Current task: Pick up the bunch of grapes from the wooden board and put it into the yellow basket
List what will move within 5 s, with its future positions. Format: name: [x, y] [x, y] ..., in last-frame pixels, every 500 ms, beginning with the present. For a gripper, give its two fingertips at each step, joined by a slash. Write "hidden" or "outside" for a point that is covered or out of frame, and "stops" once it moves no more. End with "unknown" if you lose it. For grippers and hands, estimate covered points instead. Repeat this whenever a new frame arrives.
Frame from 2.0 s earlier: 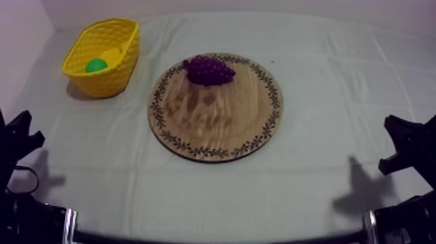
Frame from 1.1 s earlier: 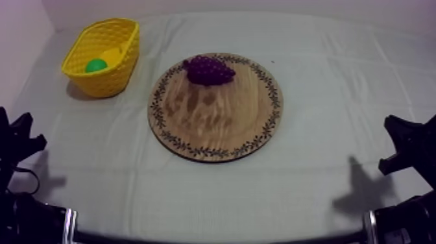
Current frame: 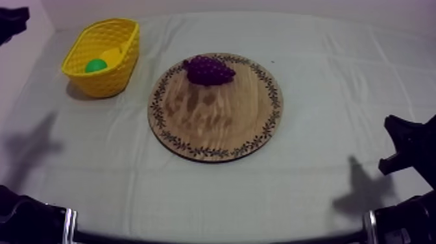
purple grape bunch: [208, 71] [208, 71] [208, 71] [208, 71] [208, 71] [208, 71] [208, 71] [208, 71] [209, 71] [203, 67] [171, 50]
robot's left gripper: [33, 13]/[33, 13] outside [153, 1]/[153, 1] [183, 35]/[183, 35] [170, 33]/[192, 63] [175, 42]/[192, 77] [193, 51]/[207, 85] [203, 54]/[217, 87] [204, 58]/[217, 90] [204, 60]/[214, 85] [194, 50]/[205, 74]

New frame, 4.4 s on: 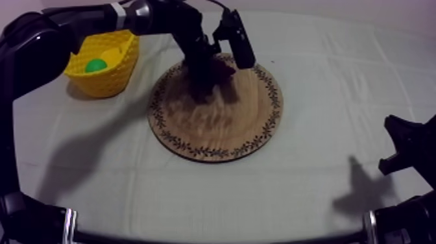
purple grape bunch: [209, 70] [177, 54] [146, 37] [114, 20] [90, 30] [95, 46] [100, 46] [104, 51] [108, 56] stops
robot's left gripper: [204, 61]/[214, 86] [199, 53]/[209, 78] [160, 43]/[174, 66] [104, 21]/[128, 34] [81, 40]/[106, 45] [87, 48]/[111, 52] [85, 38]/[118, 41] [84, 27]/[112, 27] [67, 12]/[69, 12] [25, 30]/[25, 30] [29, 100]/[29, 100]

